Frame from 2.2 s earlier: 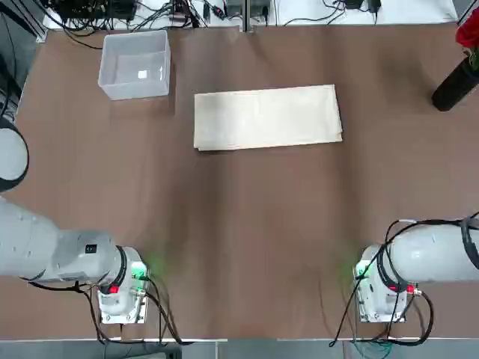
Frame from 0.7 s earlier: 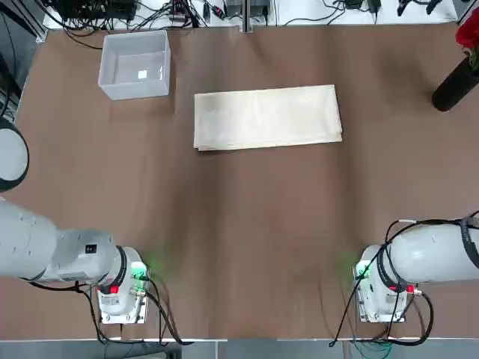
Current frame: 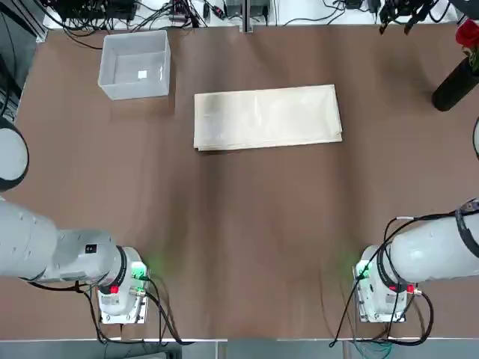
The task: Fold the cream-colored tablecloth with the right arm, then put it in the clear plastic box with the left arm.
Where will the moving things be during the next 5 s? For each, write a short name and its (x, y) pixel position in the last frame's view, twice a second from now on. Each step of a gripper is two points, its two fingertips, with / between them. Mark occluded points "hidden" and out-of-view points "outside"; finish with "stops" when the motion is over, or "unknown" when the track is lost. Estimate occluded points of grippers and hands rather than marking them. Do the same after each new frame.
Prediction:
right gripper: (381, 34)/(406, 34) (369, 51)/(391, 52) (358, 67)/(377, 71) (347, 77)/(365, 84) (342, 86)/(359, 92) (335, 96)/(351, 102) (330, 104)/(346, 109) (327, 107)/(343, 112) (326, 109)/(342, 114) (324, 112)/(341, 116) (323, 112)/(341, 117)

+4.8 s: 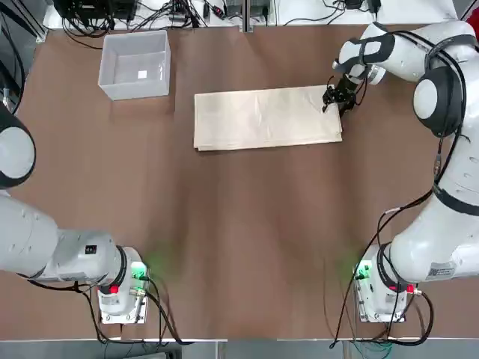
right gripper: (323, 112)/(341, 117) (323, 113)/(341, 117) (323, 114)/(340, 117) (323, 114)/(340, 117) (323, 115)/(340, 117) (323, 116)/(338, 116) (324, 117)/(336, 116) (325, 117)/(331, 116) (325, 117)/(329, 116) (325, 112)/(329, 112) (328, 107)/(331, 106)

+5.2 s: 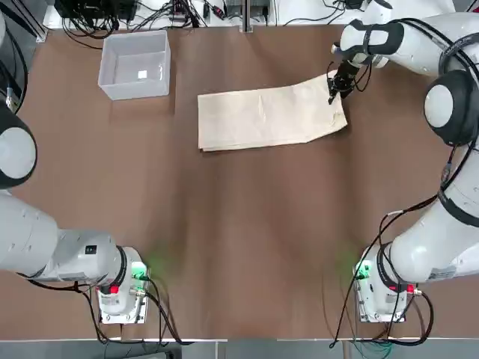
cream-colored tablecloth: (272, 115) (278, 114) (284, 112) (285, 112) (282, 113) (275, 114) (272, 114) (269, 112) (265, 113) (261, 116) (259, 118)
right gripper: (329, 104)/(333, 103) (335, 97)/(338, 96) (339, 90)/(343, 90) (338, 78)/(342, 78) (331, 65)/(336, 65) (322, 67)/(327, 66) (315, 65)/(320, 65) (308, 60)/(313, 60) (301, 62)/(305, 63) (294, 70)/(299, 70) (289, 76)/(293, 77)

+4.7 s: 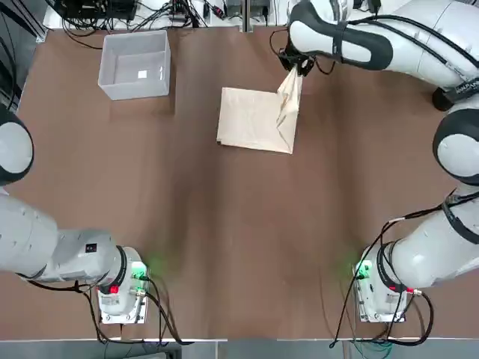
right gripper: (293, 71)/(298, 72) (285, 80)/(290, 81) (278, 88)/(282, 89) (271, 96)/(275, 97) (264, 101)/(269, 101) (260, 97)/(264, 98) (257, 93)/(262, 94) (256, 97)/(261, 98) (256, 99)/(261, 100) (253, 97)/(262, 105) (250, 98)/(264, 106)

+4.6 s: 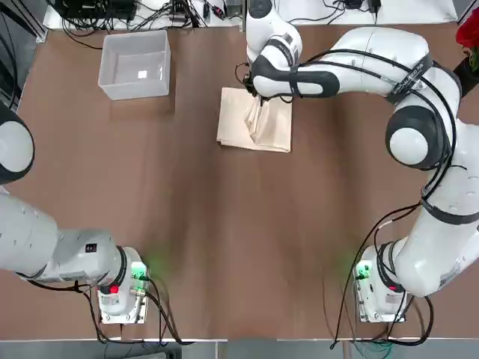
left gripper: outside outside outside outside (122, 40)/(144, 36) (145, 50)/(166, 47) (164, 61)/(183, 58) (176, 75)/(194, 72) (189, 88)/(207, 84) (201, 95)/(218, 89) (210, 104)/(226, 97)
right gripper: (252, 97)/(262, 105) (250, 98)/(265, 107) (248, 98)/(268, 108) (263, 85)/(284, 94) (298, 49)/(322, 56) (328, 28)/(353, 31) (353, 15)/(379, 14) outside outside outside outside

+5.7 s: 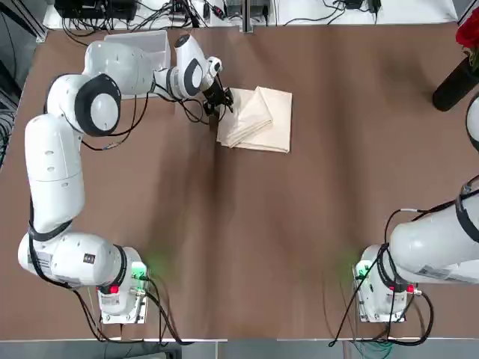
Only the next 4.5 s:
cream-colored tablecloth: (254, 120) (255, 120) (241, 119) (228, 119) (220, 118) (221, 119) (226, 120) (232, 121) (239, 122) (242, 124)
left gripper: (218, 119)/(232, 112) (225, 115)/(229, 114) (212, 108)/(215, 107) (202, 99)/(205, 99) (198, 94)/(201, 94) (203, 93)/(206, 93) (212, 93)/(215, 93) (222, 95)/(225, 95) (231, 97)/(234, 97) (240, 104)/(243, 104)

